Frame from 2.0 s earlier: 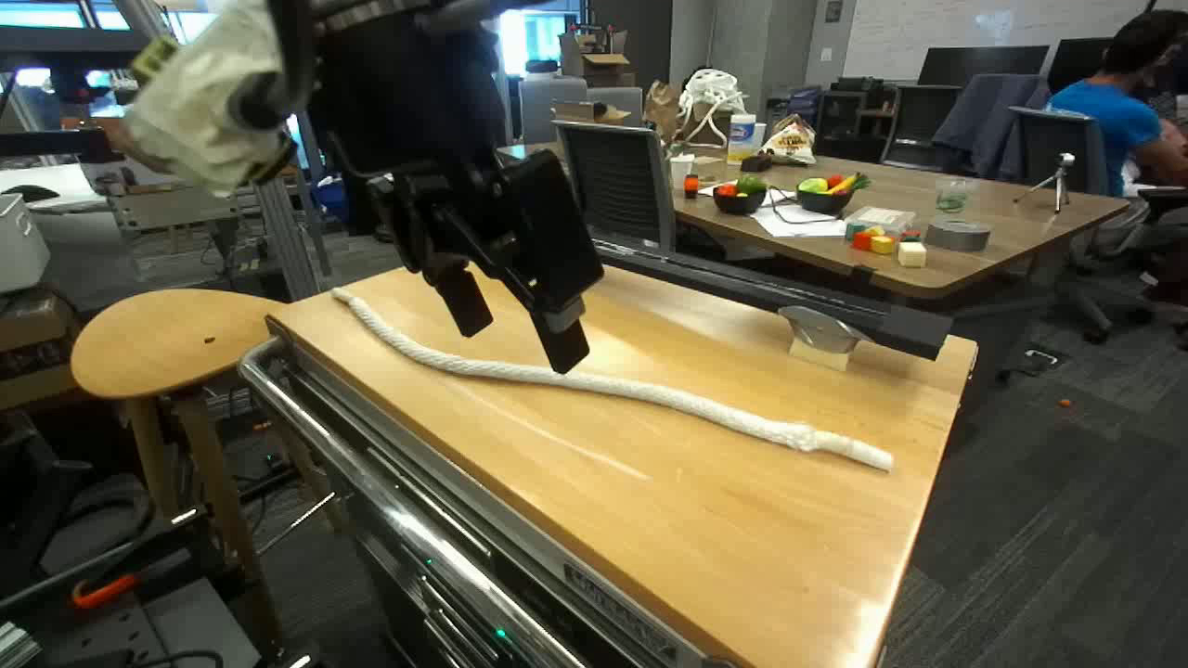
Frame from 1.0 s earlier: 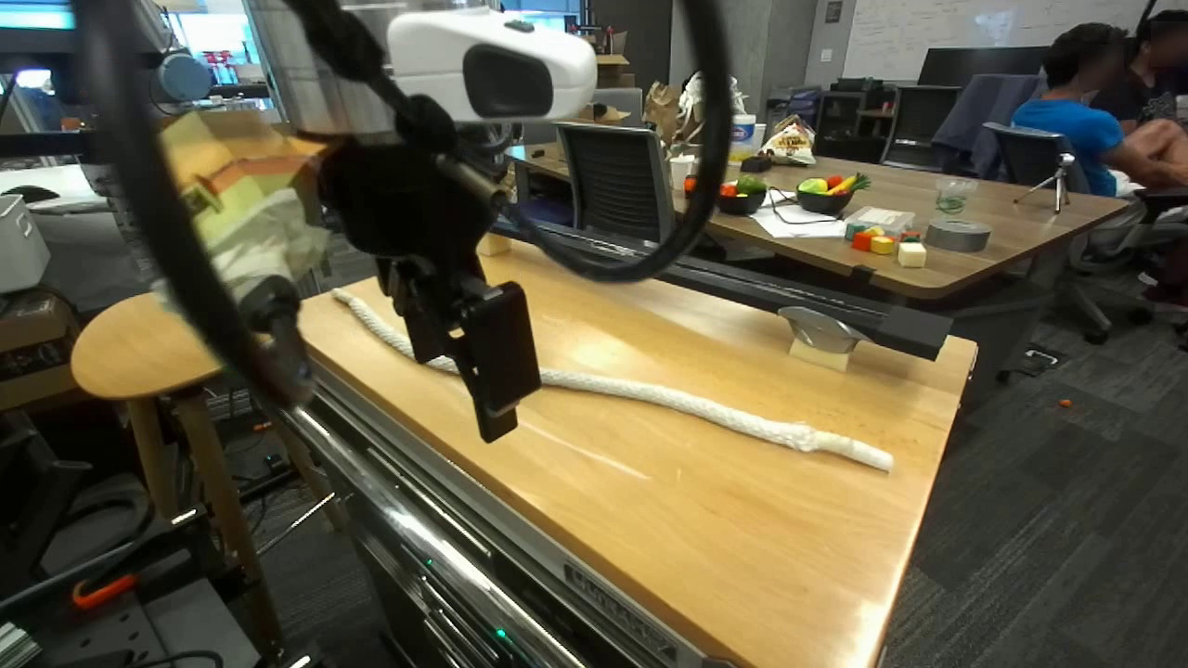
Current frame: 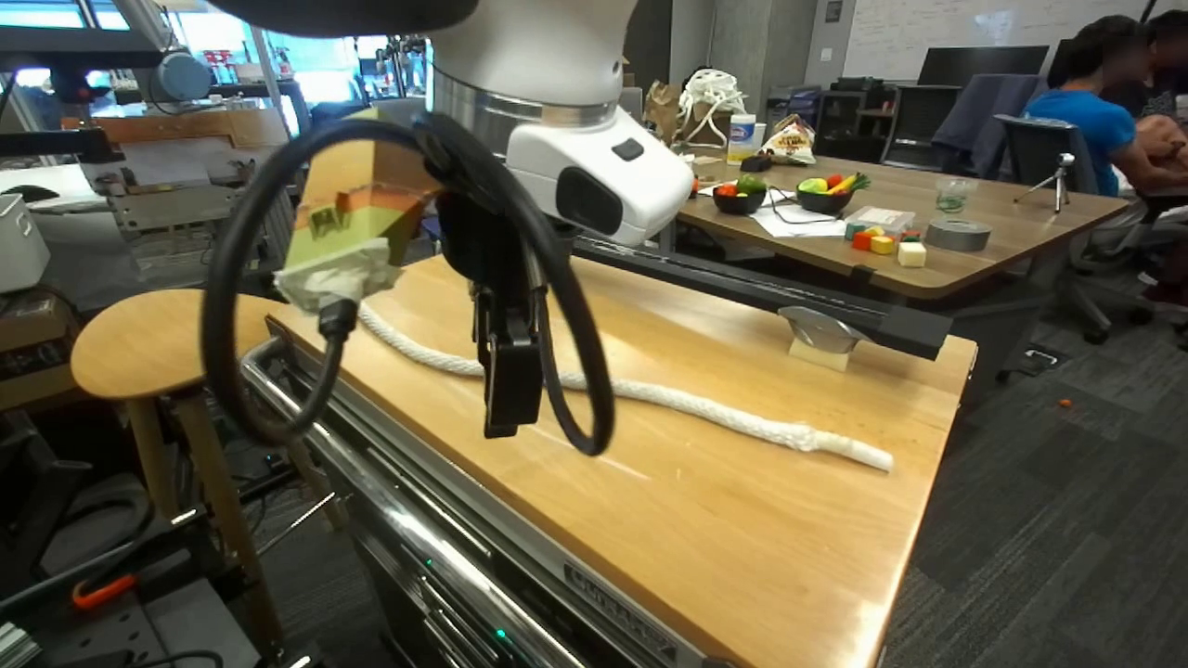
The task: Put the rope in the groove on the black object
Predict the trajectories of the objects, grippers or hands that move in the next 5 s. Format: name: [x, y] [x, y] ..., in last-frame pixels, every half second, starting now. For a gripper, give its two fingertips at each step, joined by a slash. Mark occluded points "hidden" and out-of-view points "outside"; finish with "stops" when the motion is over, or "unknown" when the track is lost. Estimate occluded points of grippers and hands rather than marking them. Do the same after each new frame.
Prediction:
white rope: [585, 382] [585, 382] [585, 382] [585, 382] [585, 382] [584, 380] [577, 375] [572, 335] [573, 316] [591, 312] [599, 314]
gripper: [500, 435]/[484, 348] [626, 390]/[628, 315] [668, 415]/[669, 337] [688, 414]/[699, 340] [723, 433]/[738, 366] [747, 435]/[756, 397] [745, 397]/[747, 390] [724, 280]/[727, 273] [740, 272]/[743, 266] [770, 227]/[774, 222] [792, 274]/[796, 270]

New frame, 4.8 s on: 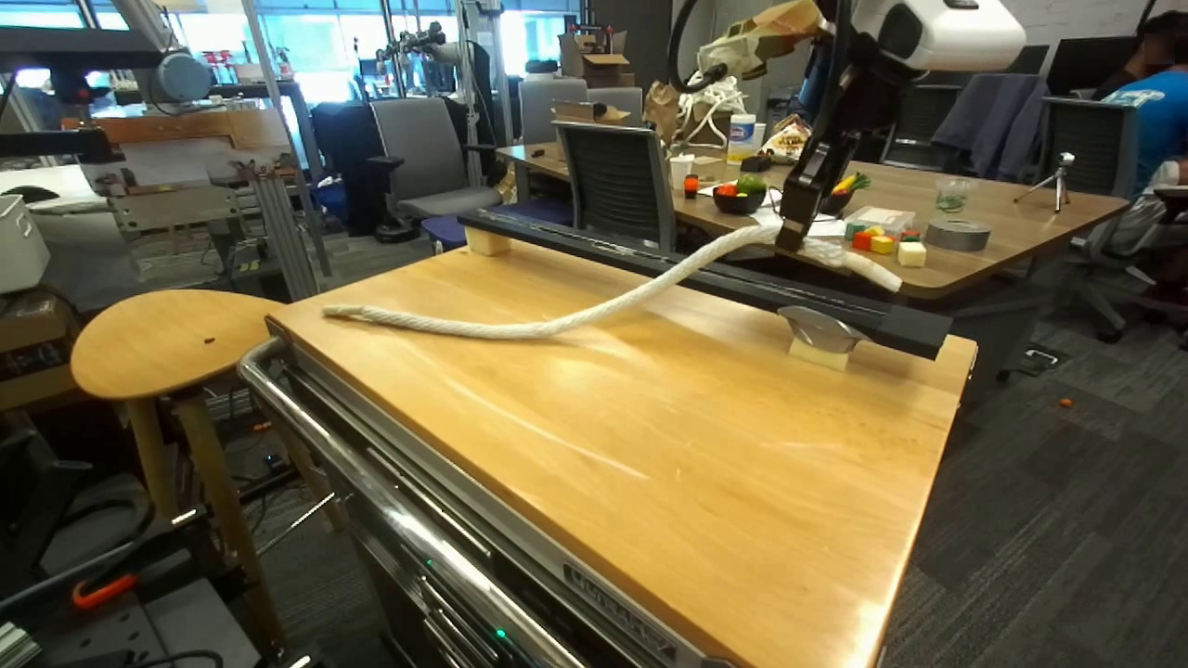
gripper: [788, 252]/[791, 247] [784, 287]/[788, 283] [780, 284]/[783, 280] [777, 299]/[783, 292] [788, 269]/[803, 244] [819, 184]/[809, 151] [795, 204]/[788, 168] [651, 234]/[641, 207] [528, 267]/[517, 254] [496, 308]/[502, 282] [464, 333]/[472, 303]

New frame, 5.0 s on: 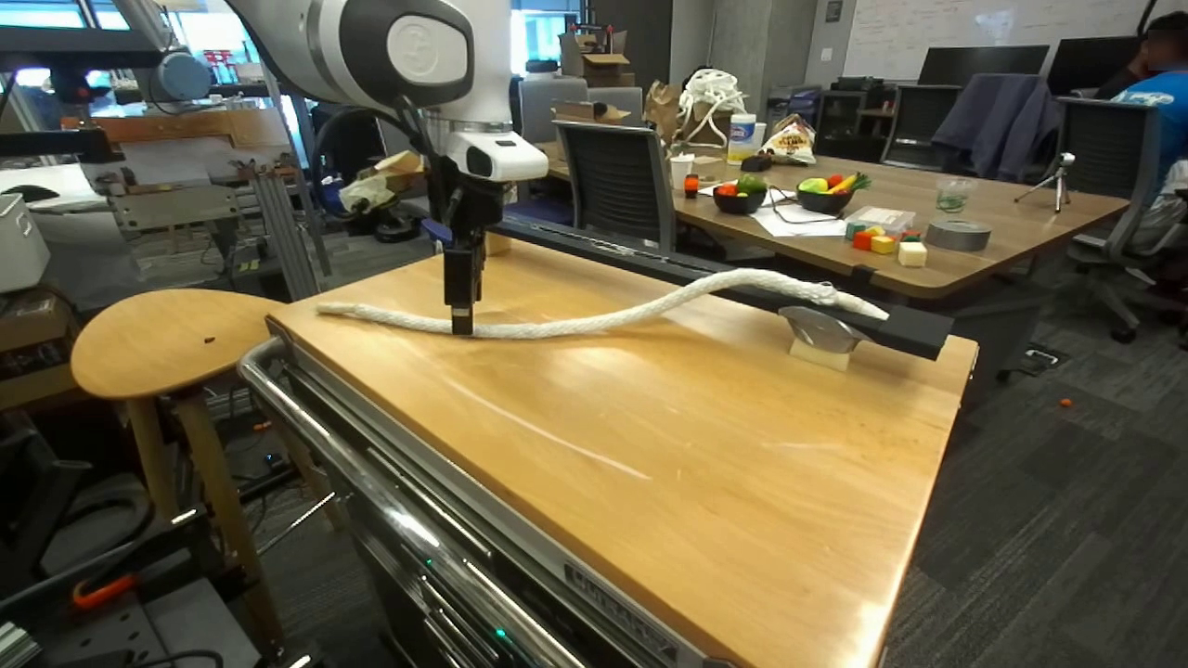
white rope: [590, 323] [592, 322] [593, 322] [596, 318] [609, 305] [620, 293] [625, 283] [630, 271] [632, 254] [641, 229] [663, 208]
gripper: [464, 333]/[472, 303] [469, 341]/[473, 321] [474, 330]/[475, 326] [487, 324]/[488, 320] [506, 286]/[507, 282] [519, 255]/[520, 251] [523, 232]/[523, 228] [527, 218]/[527, 213] [534, 191]/[533, 187] [534, 156]/[533, 152] [564, 122]/[562, 120]

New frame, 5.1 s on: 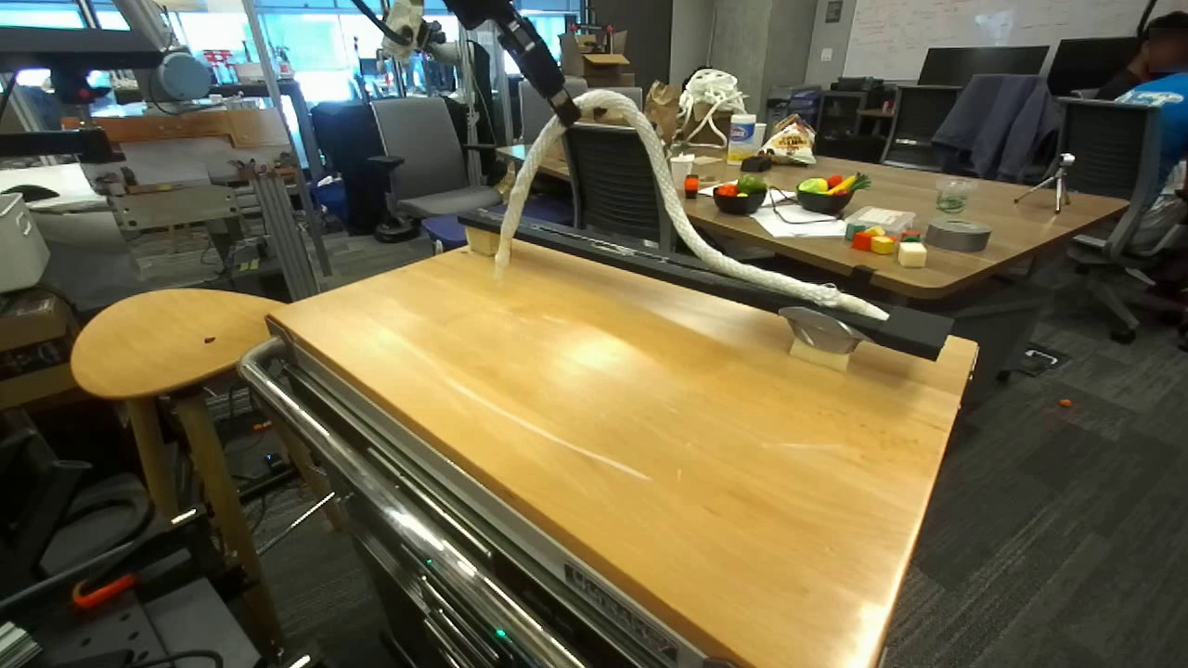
white rope: [668, 206] [663, 219] [644, 225] [633, 231] [621, 240] [624, 242] stops
gripper: [573, 120]/[571, 118] [585, 173]/[583, 171] [557, 195]/[554, 194] [538, 211]/[537, 210] [520, 226]/[519, 224] [520, 218]/[519, 215] [533, 226]/[533, 223] [528, 228]/[529, 225] [528, 222]/[529, 219] [526, 227]/[532, 214] [535, 225]/[541, 206]

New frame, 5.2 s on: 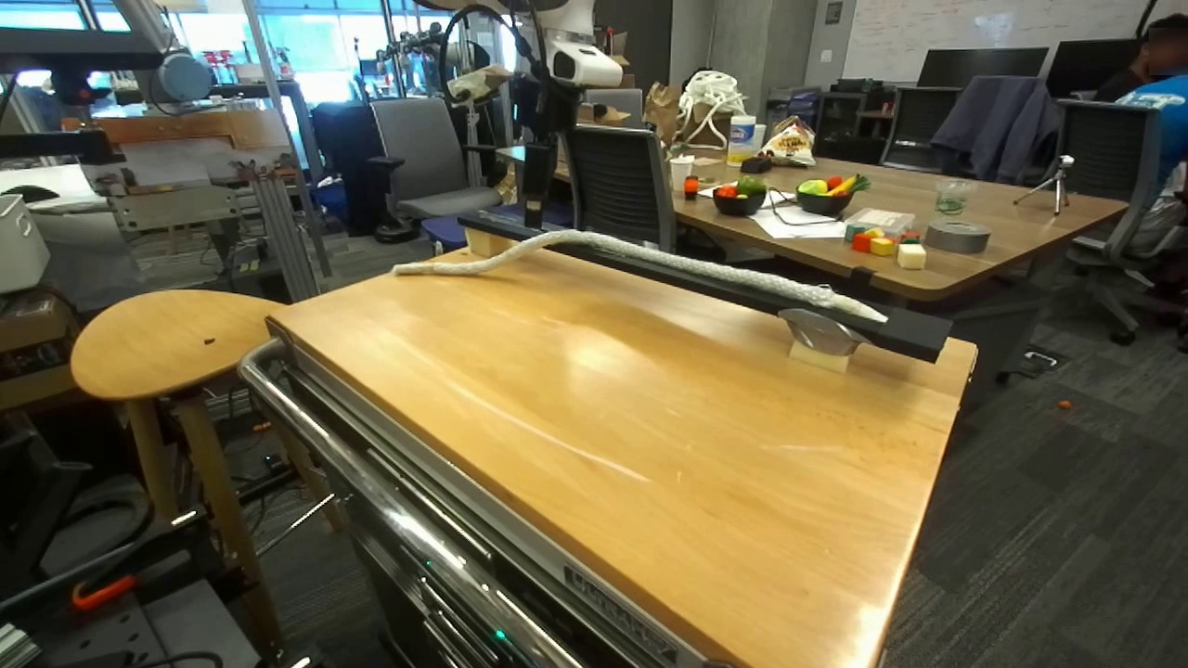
gripper: [535, 226]/[541, 208] [538, 242]/[545, 220] [507, 220]/[506, 198] [424, 255]/[413, 237] [415, 283]/[406, 268] [412, 276]/[405, 261] [414, 265]/[404, 242] [419, 278]/[415, 264] [419, 272]/[417, 263] [426, 227]/[425, 224] [435, 178]/[435, 175]

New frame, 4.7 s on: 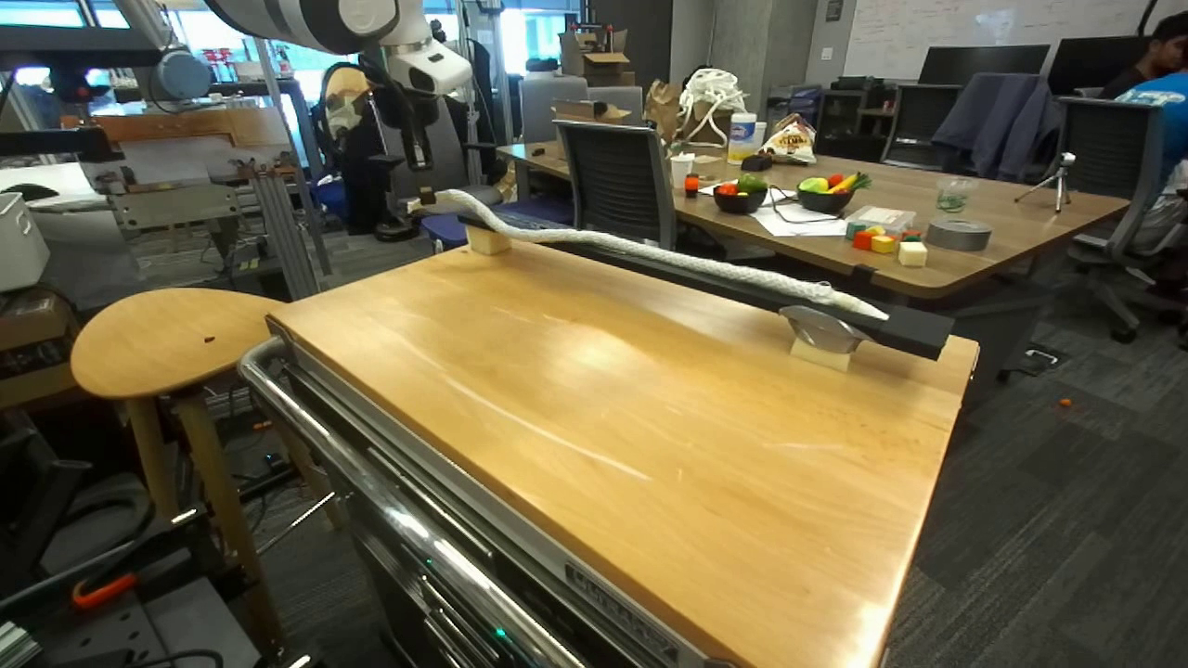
gripper: [429, 204]/[428, 201] [449, 163]/[448, 161] [469, 158]/[468, 156] [465, 164]/[464, 162] [455, 178]/[454, 176] [448, 185]/[447, 183] [455, 196]/[455, 194] [457, 190]/[457, 187] [450, 190]/[450, 188] [449, 206]/[450, 203] [461, 205]/[462, 203]

